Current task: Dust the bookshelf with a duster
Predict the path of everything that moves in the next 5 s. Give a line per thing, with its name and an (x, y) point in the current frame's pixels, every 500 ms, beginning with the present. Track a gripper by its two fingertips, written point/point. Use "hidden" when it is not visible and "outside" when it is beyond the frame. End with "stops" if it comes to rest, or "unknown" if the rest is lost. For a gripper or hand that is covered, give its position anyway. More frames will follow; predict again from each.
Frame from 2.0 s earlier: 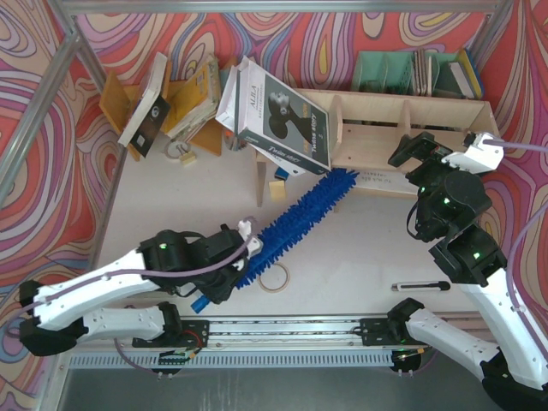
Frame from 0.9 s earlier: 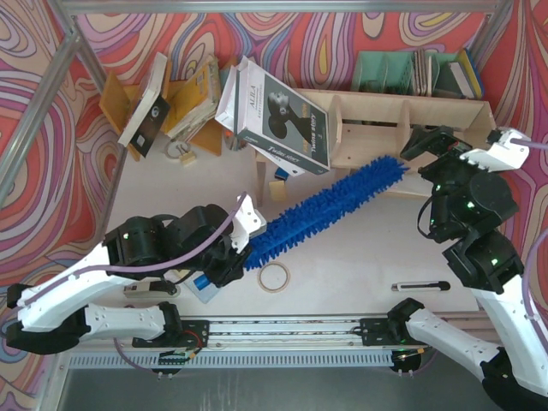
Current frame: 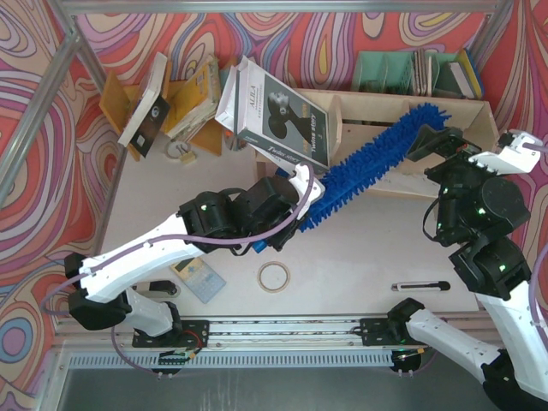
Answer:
blue fluffy duster: (352, 177) (366, 172) (364, 154) (352, 124) (370, 140) (380, 158) (377, 151) (375, 144) (401, 165) (422, 130) (448, 145)
robot's left gripper: (288, 227)/(294, 234) (306, 226)/(312, 233) (302, 217)/(309, 224) (301, 185)/(309, 190) (318, 193)/(326, 199) (323, 214)/(330, 220) (304, 188)/(312, 194) (322, 198)/(330, 204) (336, 215)/(343, 223) (356, 189)/(364, 195) (378, 198)/(384, 205)
robot's right gripper: (425, 126)/(462, 144) (422, 128)/(459, 146) (423, 129)/(460, 147) (423, 130)/(460, 148) (423, 131)/(460, 149) (424, 132)/(460, 150) (424, 132)/(460, 151) (424, 133)/(461, 151) (435, 133)/(473, 152) (452, 126)/(489, 147) (448, 128)/(485, 149)

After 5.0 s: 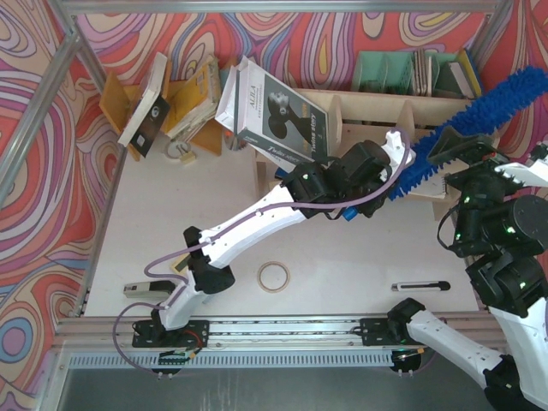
blue fluffy duster: (447, 144) (456, 163) (434, 151) (441, 160) (442, 183) (414, 179) (364, 157) (349, 150) (356, 155) (356, 165) (343, 144)
robot's left gripper: (377, 197)/(383, 204) (384, 210)/(390, 217) (374, 199)/(381, 204) (381, 213)/(388, 218) (379, 240)/(385, 247) (346, 237)/(353, 244) (309, 222)/(317, 228) (304, 215)/(313, 220) (319, 221)/(328, 225) (322, 235)/(330, 240) (295, 229)/(303, 235)
robot's right gripper: (449, 127)/(485, 148) (446, 130)/(482, 150) (445, 130)/(482, 151) (442, 132)/(479, 152) (442, 135)/(479, 155) (441, 136)/(478, 156) (441, 135)/(477, 156) (441, 136)/(477, 156) (439, 136)/(475, 157) (435, 138)/(471, 158) (434, 137)/(469, 158)

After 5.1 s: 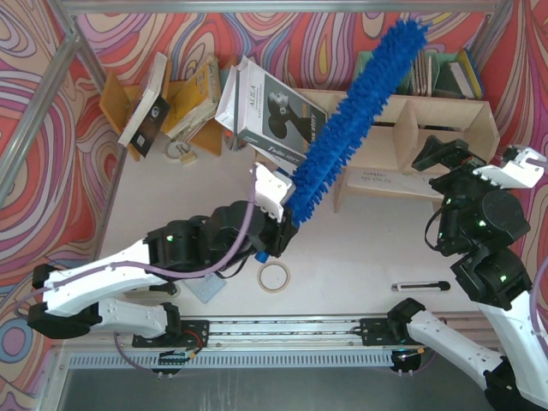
blue fluffy duster: (340, 139) (255, 109) (168, 103) (190, 148) (214, 176) (228, 195) (229, 196) (229, 191) (240, 207) (241, 194) (242, 196)
robot's left gripper: (290, 222)/(299, 228) (234, 187)/(245, 192) (171, 185)/(182, 185) (183, 221)/(193, 221) (206, 240)/(215, 241) (218, 254)/(226, 254) (220, 262)/(228, 262) (225, 250)/(233, 250) (230, 263)/(238, 263) (237, 256)/(245, 256) (236, 245)/(244, 245)
robot's right gripper: (432, 137)/(468, 157) (426, 139)/(462, 159) (422, 139)/(457, 158) (416, 138)/(452, 156) (415, 138)/(450, 156) (414, 139)/(449, 157) (415, 140)/(450, 158) (416, 140)/(451, 159) (401, 152)/(436, 168) (384, 179)/(417, 189) (382, 175)/(416, 185)

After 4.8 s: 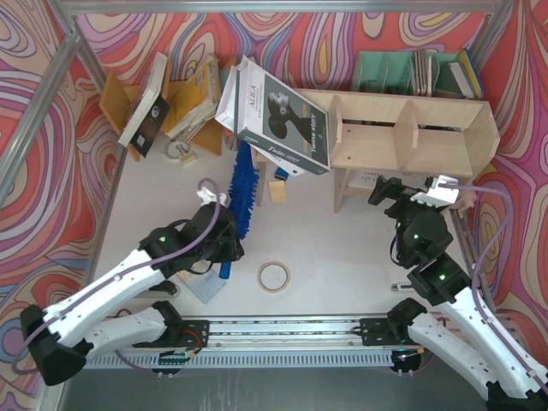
blue fluffy duster: (241, 193) (243, 197) (239, 184) (243, 200) (244, 198) (243, 196) (245, 201) (246, 204) (236, 190) (212, 162) (154, 125)
robot's left gripper: (236, 252)/(244, 252) (237, 257)/(245, 257) (238, 246)/(246, 246) (236, 255)/(244, 255) (239, 256)/(247, 256) (239, 252)/(247, 252) (241, 258)/(249, 258) (244, 263)/(251, 263) (232, 249)/(240, 249) (216, 227)/(225, 227) (171, 209)/(180, 207)

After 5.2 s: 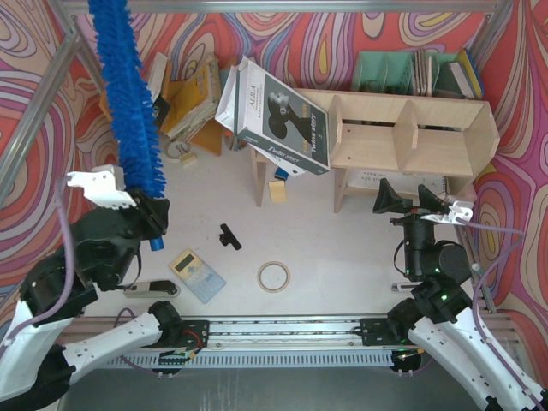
blue fluffy duster: (131, 112) (229, 116) (285, 125) (320, 152) (342, 189) (356, 215) (362, 224) (369, 228) (369, 235) (368, 241) (366, 244)
robot's left gripper: (160, 201)/(170, 200) (214, 205)/(222, 208) (238, 211)/(244, 216) (275, 232)/(282, 238) (288, 257)/(294, 264) (295, 269)/(300, 277) (293, 265)/(298, 273) (300, 268)/(305, 277) (299, 267)/(303, 276) (289, 250)/(303, 271) (265, 232)/(291, 253)
robot's right gripper: (385, 179)/(418, 183) (384, 178)/(418, 183) (381, 178)/(414, 182) (390, 175)/(423, 182) (406, 166)/(440, 175) (412, 153)/(443, 168) (406, 169)/(432, 193) (399, 184)/(416, 207) (407, 202)/(410, 207) (415, 211)/(416, 217) (411, 226)/(411, 232)

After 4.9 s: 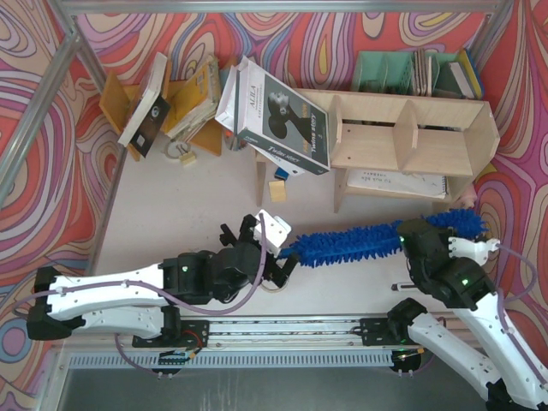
blue fluffy duster: (366, 242) (361, 252) (355, 261) (349, 262) (345, 263) (345, 258) stops
robot's left gripper: (271, 234)/(295, 256) (240, 223)/(272, 239) (232, 221)/(266, 234) (229, 222)/(263, 235) (228, 221)/(262, 233) (227, 219)/(261, 230) (227, 218)/(261, 230) (229, 219)/(263, 230) (220, 214)/(254, 223) stops
robot's right gripper: (413, 223)/(414, 228) (403, 245)/(404, 250) (394, 250)/(394, 255) (388, 252)/(388, 258) (384, 254)/(384, 259) (383, 253)/(383, 258) (382, 254)/(382, 259) (382, 254)/(382, 259) (381, 247)/(381, 257) (382, 232)/(381, 259) (384, 226)/(389, 255)

